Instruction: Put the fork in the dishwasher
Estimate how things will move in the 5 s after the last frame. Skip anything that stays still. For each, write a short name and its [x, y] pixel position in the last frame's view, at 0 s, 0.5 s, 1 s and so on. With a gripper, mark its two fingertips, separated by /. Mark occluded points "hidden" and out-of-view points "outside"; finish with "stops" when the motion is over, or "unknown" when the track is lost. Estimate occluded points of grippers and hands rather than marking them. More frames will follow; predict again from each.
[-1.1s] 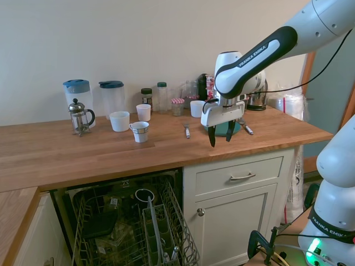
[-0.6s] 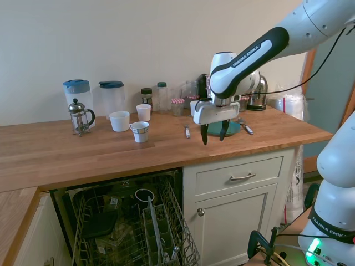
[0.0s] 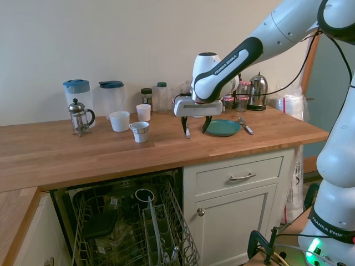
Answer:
white-handled metal fork: [187, 131] [187, 131] [187, 131] [187, 131] [187, 131] [189, 129] [193, 125] [197, 121] [199, 138] [200, 165] [193, 189]
robot gripper: [186, 135]/[203, 134] [182, 135]/[199, 134] [179, 136]/[196, 135] [180, 136]/[196, 136] [183, 137]/[192, 137] [187, 135]/[193, 134] [194, 130]/[200, 129] [201, 125]/[206, 124] [207, 138]/[212, 137] [212, 162]/[218, 159] [206, 183]/[211, 180]

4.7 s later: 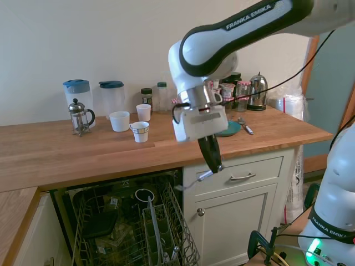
white-handled metal fork: [200, 178] [187, 200] [179, 207] [174, 211] [170, 214] [168, 215] [166, 215] [166, 218] [164, 220] [162, 225] [161, 232]
robot gripper: [215, 172]/[220, 169] [198, 193]/[204, 189] [189, 200]/[194, 196] [180, 202]/[185, 198] [173, 203]/[178, 200] [169, 205]/[174, 201] [168, 206]/[172, 202] [165, 209]/[170, 205] [162, 211]/[167, 207] [157, 211]/[164, 204] [151, 206]/[165, 195]

